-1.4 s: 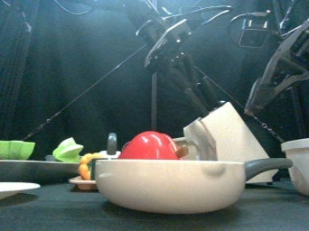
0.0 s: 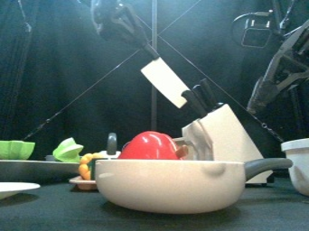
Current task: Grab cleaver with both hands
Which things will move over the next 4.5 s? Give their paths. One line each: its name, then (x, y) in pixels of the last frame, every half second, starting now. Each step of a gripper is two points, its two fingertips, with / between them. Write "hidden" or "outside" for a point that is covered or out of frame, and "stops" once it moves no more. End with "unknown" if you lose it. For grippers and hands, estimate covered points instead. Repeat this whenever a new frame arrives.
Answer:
white cleaver with black handle: (162, 78) (151, 38) (149, 16) (158, 18) (162, 32) (166, 45) (169, 55) (171, 54) (172, 52) (172, 50)
left gripper: (144, 46)/(148, 44) (118, 16)/(117, 19) (107, 7)/(106, 12) (111, 11)/(110, 16) (115, 20)/(113, 25) (118, 29)/(117, 34) (121, 36)/(120, 41) (123, 35)/(121, 40) (125, 33)/(123, 38) (125, 32)/(123, 37)
right gripper: (249, 111)/(253, 113) (241, 92)/(245, 95) (231, 63)/(234, 70) (232, 40)/(231, 59) (233, 37)/(237, 60) (233, 34)/(243, 61) (227, 31)/(238, 57) (206, 32)/(210, 45) (204, 44)/(208, 49) (206, 53)/(209, 52)

